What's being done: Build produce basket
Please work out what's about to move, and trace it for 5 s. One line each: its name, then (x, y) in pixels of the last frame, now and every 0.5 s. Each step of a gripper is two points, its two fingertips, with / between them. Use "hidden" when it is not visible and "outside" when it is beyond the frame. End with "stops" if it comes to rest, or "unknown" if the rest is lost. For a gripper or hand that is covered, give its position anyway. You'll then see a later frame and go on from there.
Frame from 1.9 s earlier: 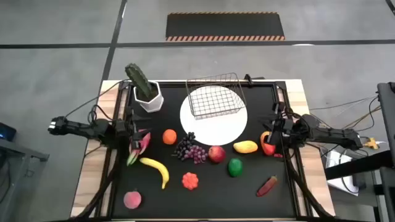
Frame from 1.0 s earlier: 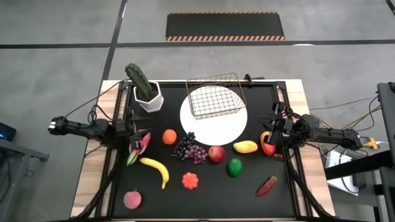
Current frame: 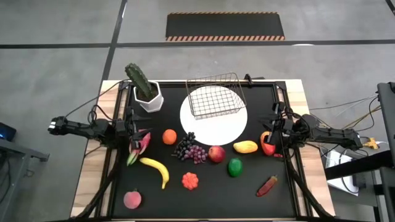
left gripper: (152, 118)/(152, 129) (152, 118)/(152, 129) (152, 118)/(152, 129) (152, 119)/(151, 129) (151, 120)/(149, 130) (150, 120)/(147, 129) (149, 118)/(146, 127) (152, 120)/(148, 130) (162, 128)/(157, 140) (171, 135)/(165, 150) (174, 131)/(169, 146)

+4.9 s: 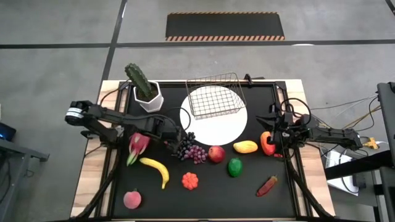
orange: (170, 137) (170, 137) (170, 137) (184, 136) (207, 112) (208, 99) (209, 92) (208, 93) (207, 93) (206, 93) (202, 96)
left gripper: (174, 131)/(169, 146) (173, 131)/(169, 145) (173, 131)/(169, 143) (187, 131)/(183, 143) (207, 105)/(207, 118) (208, 92)/(210, 105) (208, 86)/(212, 98) (206, 88)/(211, 99) (206, 88)/(210, 99) (204, 88)/(209, 99) (202, 87)/(209, 100)

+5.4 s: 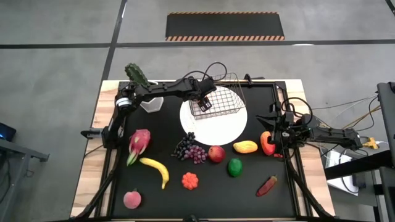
left gripper: (200, 86)/(209, 102) (200, 94)/(205, 110) (201, 128)/(199, 143) (197, 141)/(192, 155) (188, 130)/(185, 146) (183, 125)/(183, 140) (178, 119)/(181, 133) (177, 118)/(181, 132) stops
right gripper: (256, 116)/(257, 120) (256, 116)/(257, 120) (254, 117)/(256, 121) (255, 116)/(256, 121) (257, 113)/(258, 119) (242, 122)/(243, 129) (226, 130)/(228, 139) (219, 139)/(222, 152) (214, 146)/(218, 162) stops

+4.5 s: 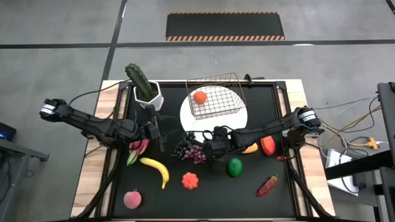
right gripper: (212, 146)/(216, 162) (213, 146)/(217, 162) (215, 147)/(218, 162) (215, 145)/(217, 159) (216, 144)/(217, 156) (216, 142)/(216, 154) (214, 140)/(210, 152) (218, 147)/(207, 153) (221, 149)/(207, 153) (220, 148)/(207, 155) (216, 148)/(210, 160)

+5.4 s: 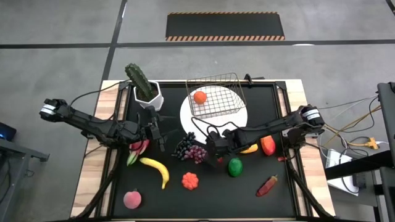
red apple: (214, 158) (214, 158) (214, 158) (214, 158) (216, 156) (216, 154) (216, 152) (215, 151) (215, 154) (218, 153) (220, 151)
left gripper: (175, 117)/(178, 129) (175, 117)/(178, 129) (176, 117)/(179, 130) (176, 117)/(179, 130) (176, 117)/(179, 130) (180, 121)/(182, 134) (188, 128)/(188, 141) (195, 134)/(193, 147) (200, 138)/(197, 151) (203, 139)/(200, 153) (203, 139)/(200, 153)
right gripper: (212, 150)/(215, 167) (214, 149)/(218, 168) (213, 149)/(214, 167) (213, 148)/(214, 167) (215, 148)/(215, 164) (215, 146)/(216, 162) (215, 145)/(217, 160) (215, 144)/(217, 158) (215, 147)/(216, 161) (217, 146)/(218, 160) (219, 144)/(220, 158)

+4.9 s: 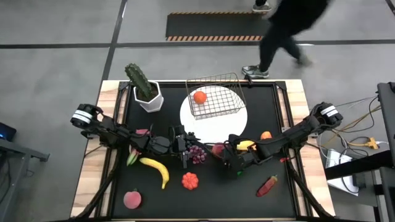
red apple: (220, 151) (220, 151) (219, 152) (220, 151) (220, 151) (221, 151) (221, 151) (221, 151) (219, 149) (209, 141) (207, 121)
left gripper: (203, 139)/(200, 153) (203, 139)/(200, 153) (203, 139)/(200, 153) (205, 140)/(202, 154) (211, 143)/(208, 157) (218, 144)/(215, 158) (220, 145)/(216, 158) (220, 145)/(217, 158) (218, 143)/(216, 156) (210, 135)/(206, 148) (209, 115)/(205, 128)
right gripper: (219, 144)/(220, 158) (219, 144)/(220, 158) (218, 145)/(220, 159) (220, 144)/(221, 158) (220, 144)/(221, 158) (220, 144)/(221, 158) (220, 144)/(222, 158) (221, 143)/(223, 159) (226, 140)/(230, 157) (232, 137)/(240, 152) (232, 138)/(241, 154)

